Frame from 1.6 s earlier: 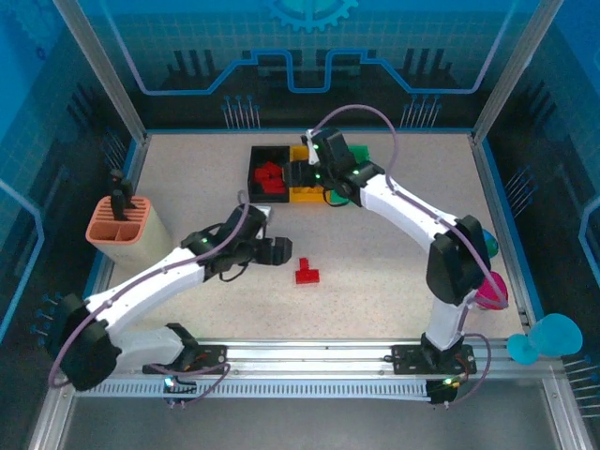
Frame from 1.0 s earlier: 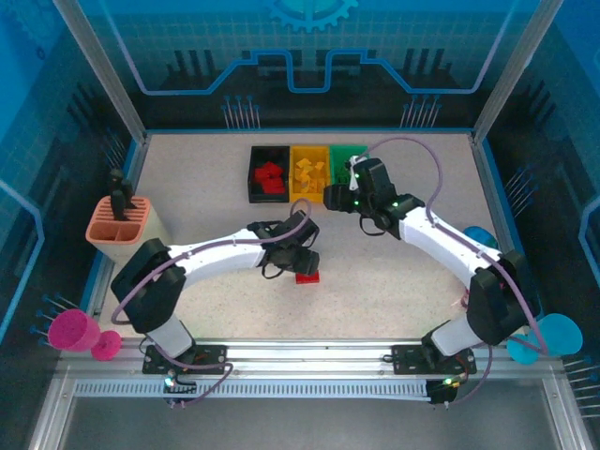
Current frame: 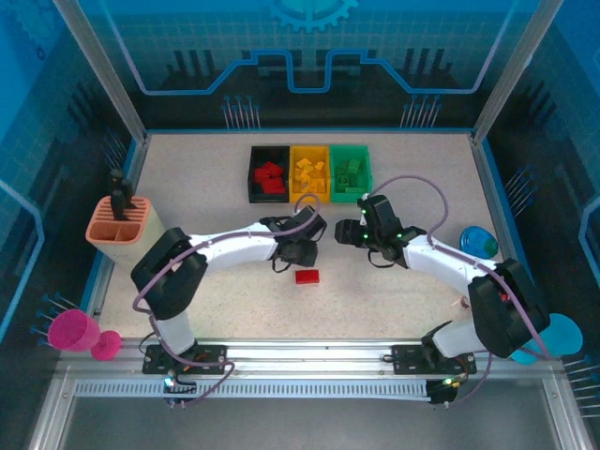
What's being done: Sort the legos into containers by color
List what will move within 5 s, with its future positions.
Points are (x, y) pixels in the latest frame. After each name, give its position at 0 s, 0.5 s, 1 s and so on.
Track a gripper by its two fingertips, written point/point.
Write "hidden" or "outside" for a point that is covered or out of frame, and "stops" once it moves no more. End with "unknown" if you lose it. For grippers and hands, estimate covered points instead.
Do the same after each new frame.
robot's left gripper: (301, 255)/(308, 257) (269, 207)/(277, 205) (261, 178)/(269, 175) (252, 171)/(278, 164) (236, 176)/(263, 168) (228, 201)/(255, 193) (218, 211)/(245, 202) (216, 214)/(243, 205) (212, 220)/(239, 211) (217, 230)/(244, 223) (222, 235)/(249, 233)
robot's right gripper: (340, 230)/(359, 232) (342, 241)/(360, 244) (335, 245)/(353, 246) (332, 249)/(351, 250) (317, 261)/(340, 257) (296, 275)/(324, 270) (296, 280)/(321, 275) (294, 279)/(314, 274) (280, 250)/(299, 245) (263, 181)/(281, 177) (261, 168)/(278, 166)

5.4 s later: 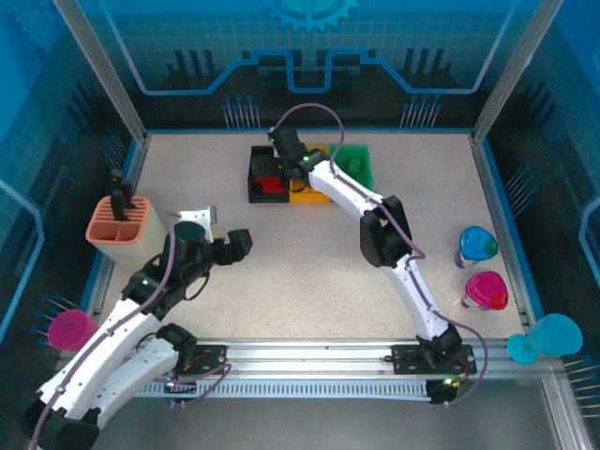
robot's left gripper: (219, 237)/(247, 233) (215, 233)/(246, 230) (198, 225)/(233, 223) (184, 226)/(221, 223) (183, 233)/(221, 232) (182, 242)/(218, 240) (171, 242)/(207, 234) (168, 239)/(203, 230) (180, 221)/(214, 215) (194, 215)/(228, 215) (197, 214)/(231, 215)
robot's right gripper: (259, 167)/(285, 163) (282, 158)/(313, 152) (343, 189)/(379, 179) (386, 229)/(423, 222) (398, 250)/(435, 245) (396, 249)/(433, 245) (404, 234)/(441, 234) (401, 228)/(437, 229) (404, 222)/(439, 225) (387, 216)/(421, 212) (394, 206)/(426, 204)

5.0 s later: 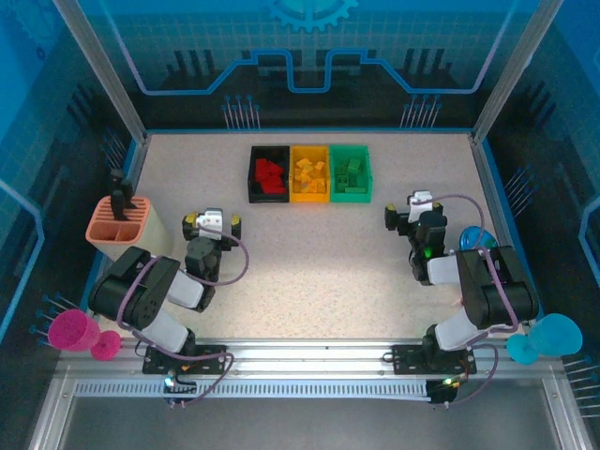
robot's left gripper: (197, 214)/(231, 216) (188, 202)/(220, 201) (191, 207)/(222, 205) stops

